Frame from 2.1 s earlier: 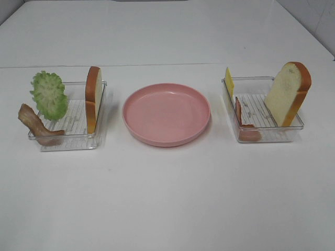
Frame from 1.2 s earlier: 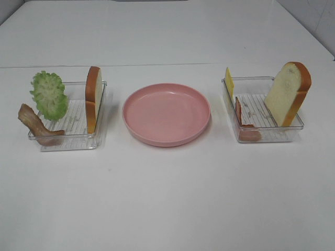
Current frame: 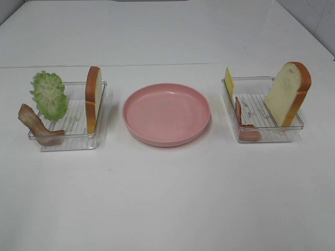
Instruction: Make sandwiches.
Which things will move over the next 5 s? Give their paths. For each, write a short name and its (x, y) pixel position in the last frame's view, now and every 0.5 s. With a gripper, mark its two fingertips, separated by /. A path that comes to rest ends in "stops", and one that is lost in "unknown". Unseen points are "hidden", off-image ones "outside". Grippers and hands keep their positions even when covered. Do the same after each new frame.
white bread slice: (94, 99) (94, 99) (94, 99) (94, 99) (94, 99) (94, 99) (92, 100) (88, 101) (92, 67) (129, 77) (167, 95)
left gripper: outside outside (19, 43)/(46, 33) (41, 53)/(75, 48) (62, 67)/(100, 67) (68, 81)/(104, 82) (74, 85)/(101, 87) (80, 82)/(92, 83) (79, 45)/(91, 47) (115, 60)/(125, 58) (150, 83)/(158, 77)

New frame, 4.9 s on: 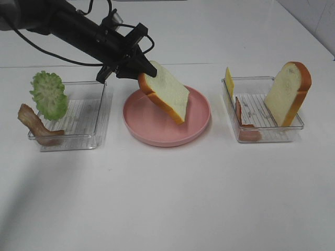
white bread slice: (164, 93) (173, 101) (170, 106) (164, 109) (164, 111) (163, 113) stops
green lettuce leaf: (49, 96) (49, 96) (49, 96) (49, 96) (49, 96) (49, 96) (49, 96) (49, 96) (49, 96) (51, 96) (57, 79)
left gripper: (148, 80)/(156, 75) (156, 89)/(163, 85) (147, 97)/(165, 90) (125, 95)/(154, 87) (90, 77)/(124, 72) (56, 59)/(94, 57) (27, 49)/(67, 48) (19, 58)/(56, 57) (31, 80)/(62, 79) (44, 89)/(56, 89) (52, 71)/(55, 72)

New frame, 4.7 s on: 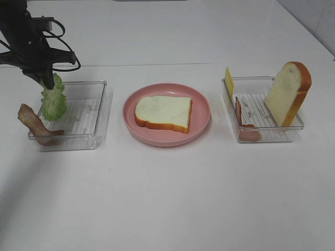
green lettuce leaf: (53, 96) (60, 64) (99, 72) (141, 83) (176, 95) (167, 104) (164, 108) stops
left gripper: (48, 88)/(51, 89) (55, 56)/(59, 57) (95, 64)/(99, 64) (137, 76)/(141, 74) (173, 87)/(176, 85) (160, 98)/(168, 95) (147, 97)/(173, 92) (107, 80)/(135, 76) (55, 60)/(86, 57) (22, 54)/(49, 52) (0, 57)/(19, 55)

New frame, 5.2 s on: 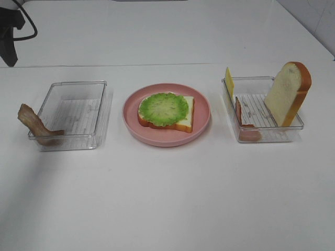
brown bacon strip: (39, 127) (39, 127) (39, 127) (39, 127) (40, 128) (71, 83) (102, 39) (172, 57) (182, 92) (175, 101) (173, 105)
left gripper: (0, 68)/(12, 66) (2, 98)/(27, 97) (11, 119)/(42, 117) (21, 117)/(42, 118) (32, 118)/(36, 118) (67, 73)/(70, 72) (101, 28)/(104, 25) (173, 45)/(176, 43) (179, 81)/(183, 79) (166, 92)/(170, 89) (151, 101)/(164, 96)

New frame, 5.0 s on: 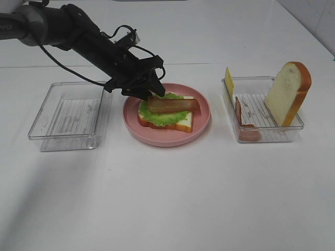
left gripper: (151, 101)/(164, 96) (117, 79)/(135, 78) outside (0, 14)/(11, 10) outside outside outside outside outside outside outside
right gripper: outside outside outside outside outside outside outside outside (290, 60)/(333, 68) (248, 79)/(286, 81) (224, 100)/(255, 98)

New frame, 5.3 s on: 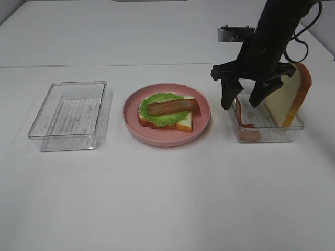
pinkish bacon strip: (244, 123) (245, 123) (242, 115) (225, 91) (188, 88) (151, 85) (150, 89) (156, 94) (163, 100) (166, 101) (168, 103)
right gripper: (226, 109)/(253, 107) (231, 112)/(243, 110) (234, 103)/(237, 104) (222, 77)/(225, 78) (187, 72)/(189, 74) (152, 66)/(154, 70) (154, 72)/(156, 76) (166, 81)/(168, 84) (178, 90)/(181, 92) (183, 82)/(196, 84) (188, 71)/(212, 73)

